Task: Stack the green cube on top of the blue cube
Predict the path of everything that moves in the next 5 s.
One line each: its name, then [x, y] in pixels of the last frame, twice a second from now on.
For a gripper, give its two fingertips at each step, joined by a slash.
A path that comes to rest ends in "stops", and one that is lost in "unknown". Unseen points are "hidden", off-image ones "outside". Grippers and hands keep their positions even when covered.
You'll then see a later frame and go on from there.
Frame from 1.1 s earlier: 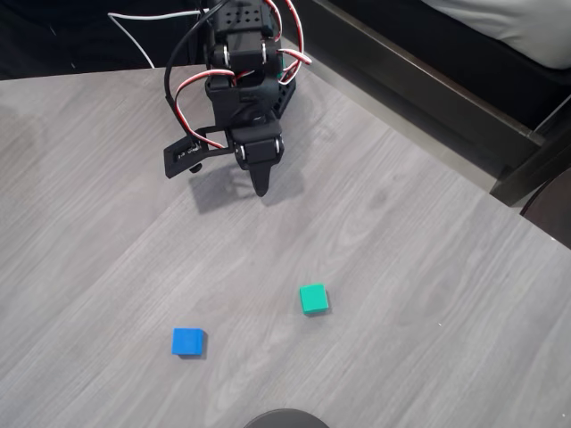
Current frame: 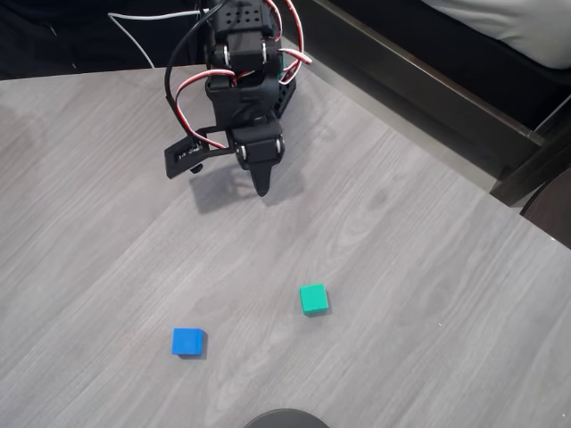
green cube: [313, 299] [313, 299] [313, 299] [313, 299] [313, 299] [313, 299] [276, 303] [194, 310] [190, 318] [185, 326] [182, 332]
gripper: [259, 191]/[259, 191] [261, 191]/[261, 191] [258, 195]/[258, 195] [306, 243]/[312, 281] [307, 274]/[312, 306] [310, 291]/[312, 305] [275, 293]/[275, 308] [197, 300]/[193, 314] [182, 321]/[177, 335] stops

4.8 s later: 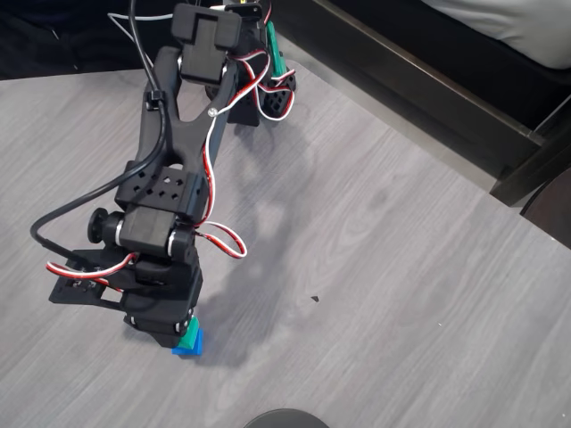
gripper: [183, 321]/[178, 336] [183, 323]/[177, 341] [184, 322]/[171, 357] [196, 293]/[185, 331] [245, 202]/[245, 202] [260, 191]/[260, 191] stops

